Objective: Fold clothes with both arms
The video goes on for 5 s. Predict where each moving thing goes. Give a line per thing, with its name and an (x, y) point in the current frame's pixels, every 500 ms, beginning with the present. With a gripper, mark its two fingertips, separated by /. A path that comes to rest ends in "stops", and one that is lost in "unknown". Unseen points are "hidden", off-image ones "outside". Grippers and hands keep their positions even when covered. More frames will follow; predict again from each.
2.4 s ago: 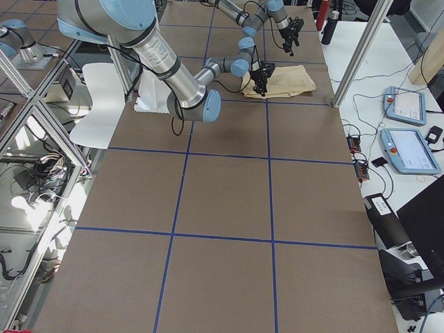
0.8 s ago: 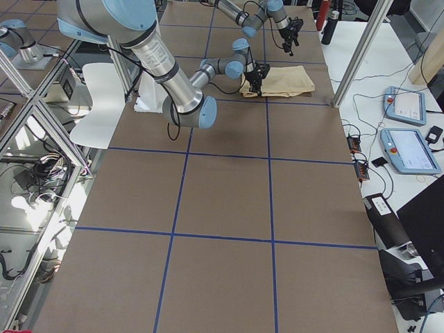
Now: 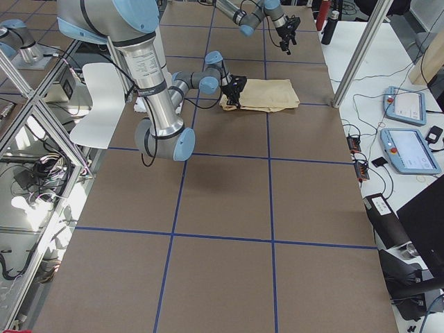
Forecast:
robot's left gripper: (295, 46)/(289, 55) (294, 47)/(289, 56) (294, 47)/(288, 56) (294, 47)/(288, 56) (294, 47)/(288, 56) (294, 47)/(288, 56) (294, 47)/(288, 56) (294, 47)/(288, 56) (292, 48)/(286, 56) (262, 59)/(259, 64) (236, 74)/(235, 77)
robot's right gripper: (239, 107)/(239, 108) (237, 107)/(236, 109) (250, 95)/(246, 105) (252, 97)/(248, 105) (249, 100)/(246, 106) (247, 102)/(247, 108) (247, 106)/(249, 110) (246, 124)/(248, 129) (246, 112)/(247, 120) (245, 97)/(243, 109) (242, 97)/(240, 110)

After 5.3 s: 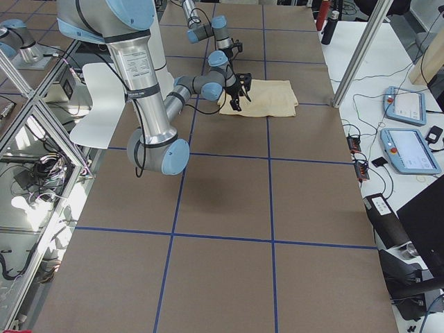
pale yellow garment: (258, 98) (258, 98) (258, 98) (258, 98) (258, 98) (258, 98) (258, 98) (258, 98) (259, 98) (260, 97) (246, 96)
robot's left gripper: (233, 77)/(232, 81) (229, 80)/(229, 83) (227, 81)/(226, 84) (226, 83)/(226, 83) (226, 82)/(226, 83) (226, 82)/(226, 82) (226, 82)/(226, 82) (226, 82)/(226, 82) (226, 81)/(226, 81) (226, 81)/(226, 81) (220, 73)/(220, 74)
robot's right gripper: (242, 97)/(240, 111) (242, 97)/(240, 111) (242, 98)/(240, 111) (240, 98)/(237, 111) (233, 94)/(226, 106) (228, 99)/(220, 109) (229, 100)/(221, 108) (228, 101)/(221, 108) (226, 103)/(224, 106) (227, 101)/(226, 102) (221, 93)/(220, 94)

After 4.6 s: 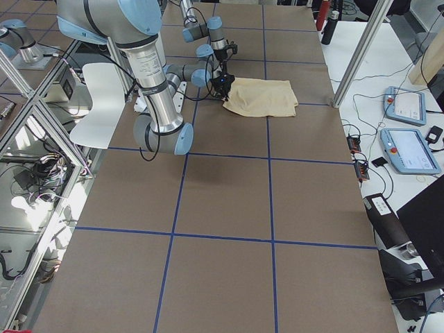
pale yellow garment: (260, 97) (242, 96) (235, 97) (236, 98) (237, 99) (239, 99) (241, 99) stops
robot's left gripper: (226, 81)/(226, 81) (215, 71)/(215, 71) (200, 62)/(200, 62) (219, 67)/(219, 67) (239, 70)/(239, 70) (244, 76)/(244, 76) (247, 80)/(247, 80) (256, 69)/(253, 75) (263, 58)/(258, 65) (270, 29)/(263, 37) outside
robot's right gripper: (228, 100)/(227, 101) (215, 89)/(214, 90) (203, 80)/(202, 81) (224, 85)/(223, 86) (239, 91)/(239, 92) (247, 92)/(246, 93) (254, 94)/(253, 96) (261, 85)/(255, 93) (258, 79)/(251, 90) (262, 84)/(259, 95) (266, 123)/(269, 138)

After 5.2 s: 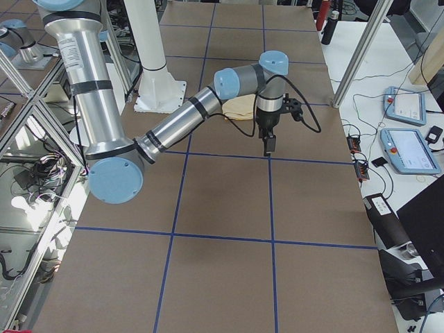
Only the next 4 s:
robot's right gripper: (261, 139)/(266, 155) (233, 179)/(235, 200) (217, 202)/(218, 225) (208, 210)/(207, 233) stops

